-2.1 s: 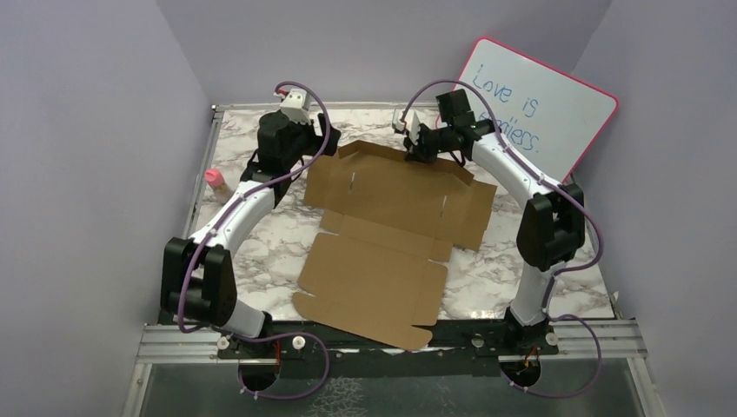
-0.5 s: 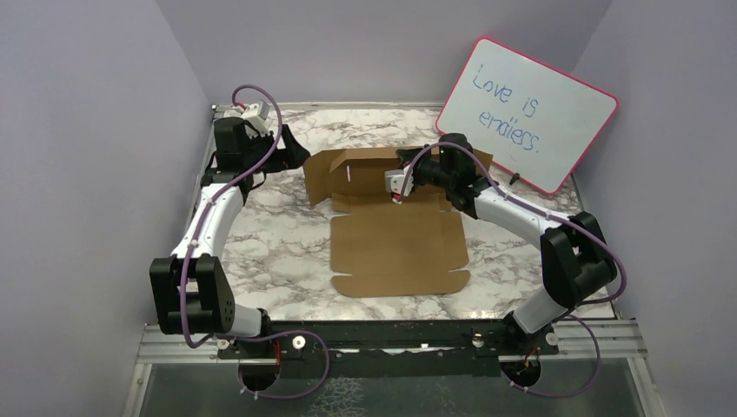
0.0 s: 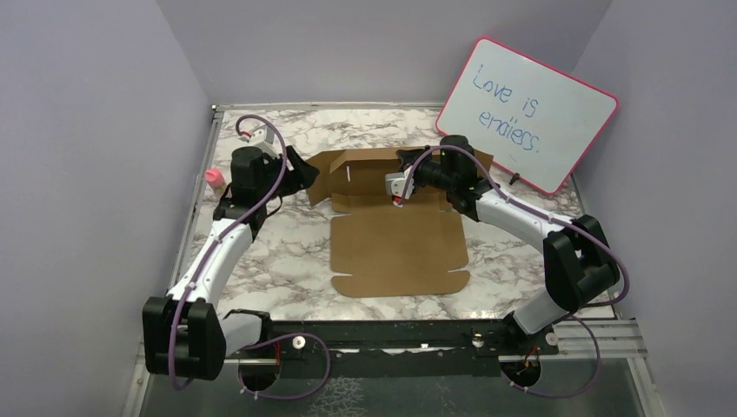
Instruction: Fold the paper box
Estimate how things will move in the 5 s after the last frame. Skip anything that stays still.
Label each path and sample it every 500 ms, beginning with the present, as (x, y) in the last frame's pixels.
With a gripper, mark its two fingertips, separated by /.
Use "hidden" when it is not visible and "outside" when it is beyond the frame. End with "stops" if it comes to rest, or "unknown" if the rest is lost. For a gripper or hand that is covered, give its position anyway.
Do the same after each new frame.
robot's left gripper: (299, 175)/(317, 169) (316, 158)/(325, 156) (335, 167)/(339, 166) (337, 173)/(342, 172) (318, 191)/(324, 189) (318, 205)/(328, 201) (332, 201)/(339, 199) (346, 203)/(351, 202) (334, 186)/(347, 186) (305, 183)/(322, 182) (270, 162)/(292, 159)

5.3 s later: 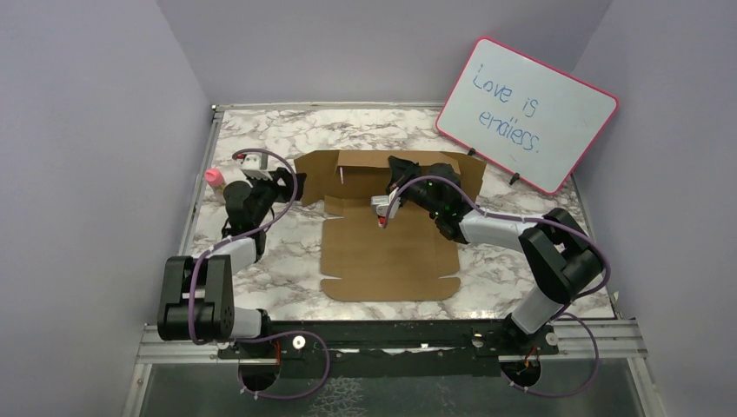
robot's left gripper: (282, 170)/(304, 172) (303, 177)/(306, 179) (311, 183)/(311, 183) (327, 185)/(327, 185) (337, 195)/(337, 195) (345, 200)/(345, 200) (342, 204)/(349, 207) (326, 186)/(346, 194) (295, 188)/(319, 190) (316, 183)/(338, 191) (328, 176)/(348, 187)

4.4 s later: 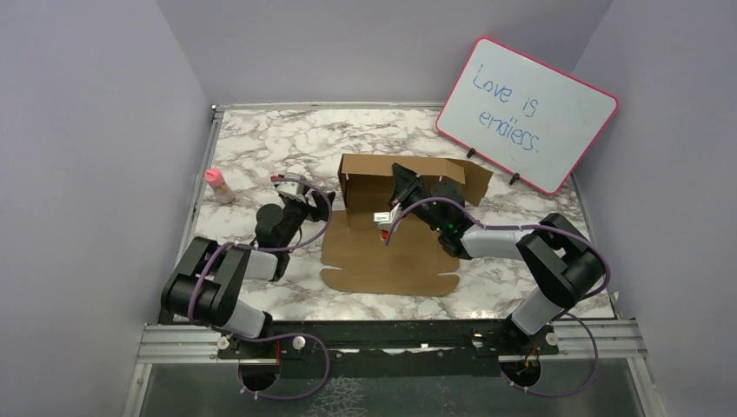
brown cardboard box: (397, 222) (397, 222) (396, 222) (396, 222) (395, 222) (394, 222) (392, 221) (388, 220) (386, 221) (380, 223) (380, 225)
robot's left gripper: (311, 184)/(334, 191) (327, 176)/(347, 187) (331, 175)/(351, 185) (336, 177)/(352, 184) (338, 178)/(353, 181) (336, 177)/(351, 179) (332, 176)/(348, 176) (327, 176)/(340, 173) (327, 181)/(337, 178) (323, 183)/(335, 181) (317, 178)/(333, 177)
robot's right gripper: (391, 167)/(391, 167) (391, 166)/(391, 166) (391, 166)/(391, 166) (391, 166)/(391, 166) (391, 166)/(391, 166) (392, 167)/(392, 167) (391, 168)/(391, 168) (386, 167)/(386, 167) (381, 172)/(381, 172) stops

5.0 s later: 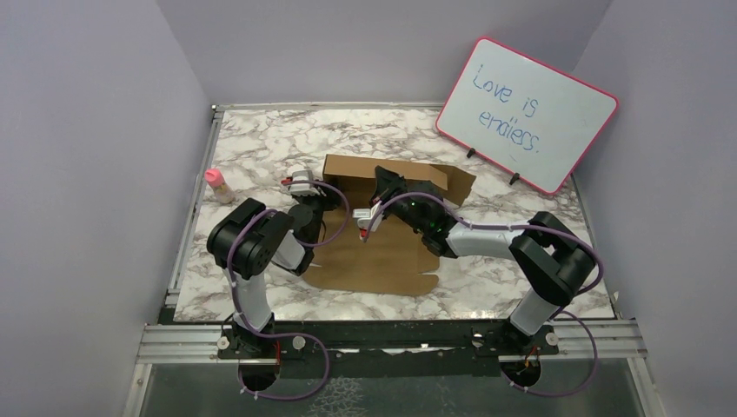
robot's left gripper: (317, 178)/(333, 177) (318, 171)/(333, 169) (318, 172)/(328, 170) (317, 172)/(323, 170) (316, 173)/(323, 171) (306, 183)/(321, 179) (301, 188)/(317, 184) (308, 182)/(316, 180) (314, 175)/(322, 173) (301, 185)/(321, 181) (306, 184)/(328, 181)

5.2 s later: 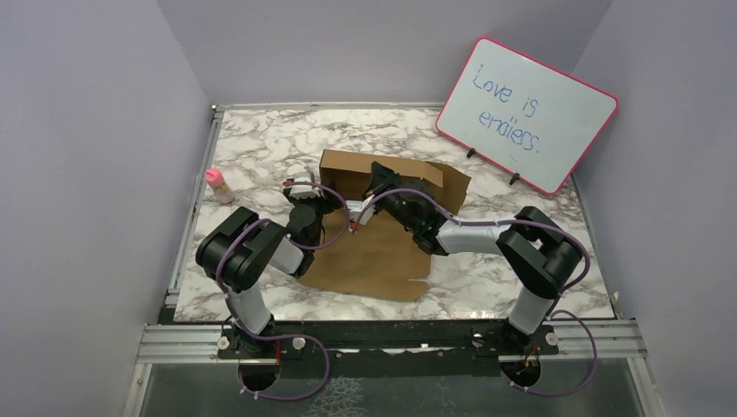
robot's left gripper: (309, 183)/(332, 181) (317, 176)/(329, 173) (322, 175)/(329, 173) (321, 173)/(328, 171) (310, 183)/(331, 179) (304, 184)/(333, 177) (281, 166)/(310, 156) (301, 165)/(329, 159) (311, 161)/(337, 156) (321, 167)/(342, 162) (328, 168)/(344, 165)
robot's right gripper: (372, 164)/(372, 164) (375, 163)/(375, 163) (375, 164)/(375, 164) (377, 164)/(377, 164) (376, 166)/(376, 166) (376, 167)/(376, 166) (381, 178)/(382, 170) (385, 189)/(393, 169) (402, 181)/(431, 165) (415, 178)/(446, 177) (426, 170)/(453, 174)

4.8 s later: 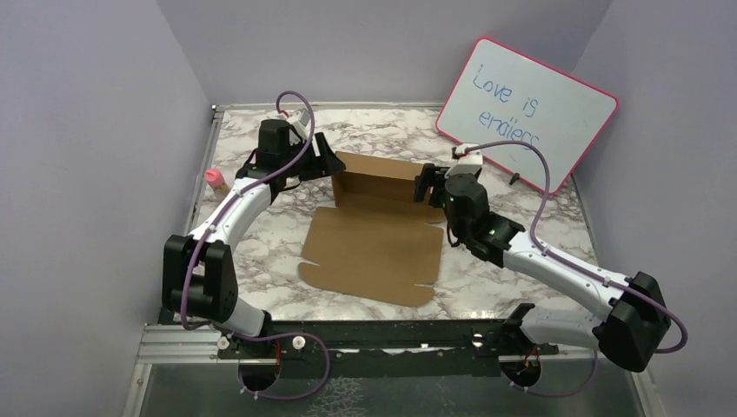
robot's left gripper: (326, 168)/(343, 165) (329, 168)/(344, 165) (328, 172)/(342, 169) (316, 172)/(334, 169) (291, 159)/(317, 156) (294, 162)/(319, 158) (304, 169)/(326, 165) stops
robot's right gripper: (419, 175)/(449, 177) (421, 173)/(445, 178) (406, 173)/(427, 177) (395, 166)/(416, 169) (407, 167)/(432, 167) (420, 205)/(443, 206) (418, 208)/(439, 213) (413, 201)/(425, 204) (411, 199)/(413, 199) (402, 197)/(405, 197) (402, 196)/(412, 194)

